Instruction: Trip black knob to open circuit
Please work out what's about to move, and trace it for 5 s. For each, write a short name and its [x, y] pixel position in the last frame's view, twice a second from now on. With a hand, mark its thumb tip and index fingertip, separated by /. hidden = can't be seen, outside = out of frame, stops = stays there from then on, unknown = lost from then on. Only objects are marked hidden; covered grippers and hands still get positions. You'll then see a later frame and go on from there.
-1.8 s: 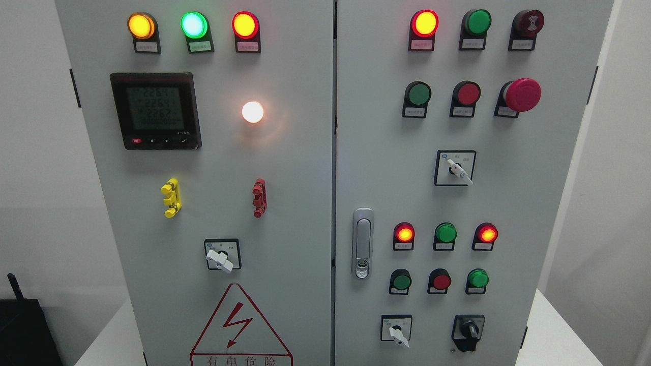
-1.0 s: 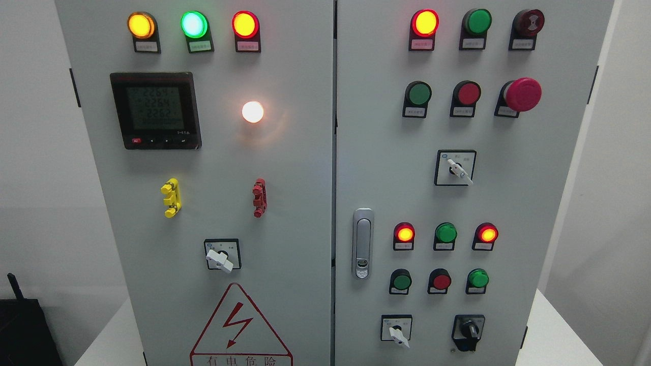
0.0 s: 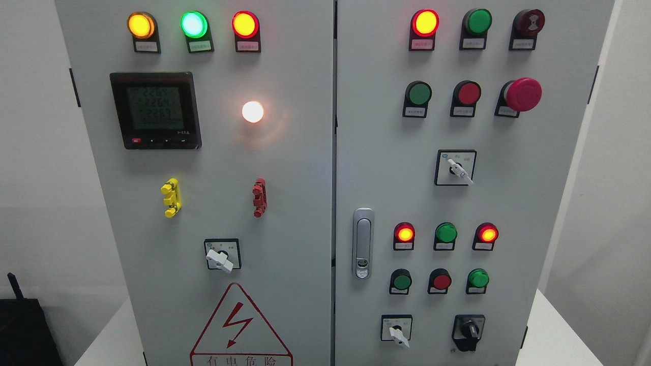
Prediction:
robot hand: outside [486, 365]/[489, 356] [482, 365]/[484, 351] [478, 365]/[480, 346] [474, 365]/[476, 346] [471, 365]/[473, 347] [469, 365]/[470, 347] [467, 365]/[468, 345] stops

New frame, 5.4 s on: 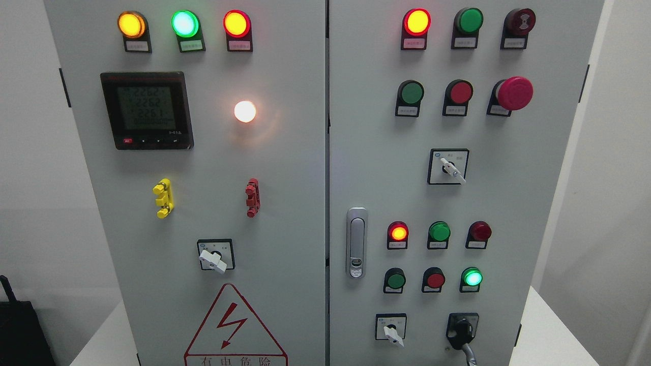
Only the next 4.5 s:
robot hand: [463, 365]/[465, 346] [464, 365]/[466, 346] [468, 365]/[470, 345] [473, 365]/[475, 343] [476, 365]/[478, 343] [483, 365]/[485, 351] [491, 365]/[495, 362] outside outside outside

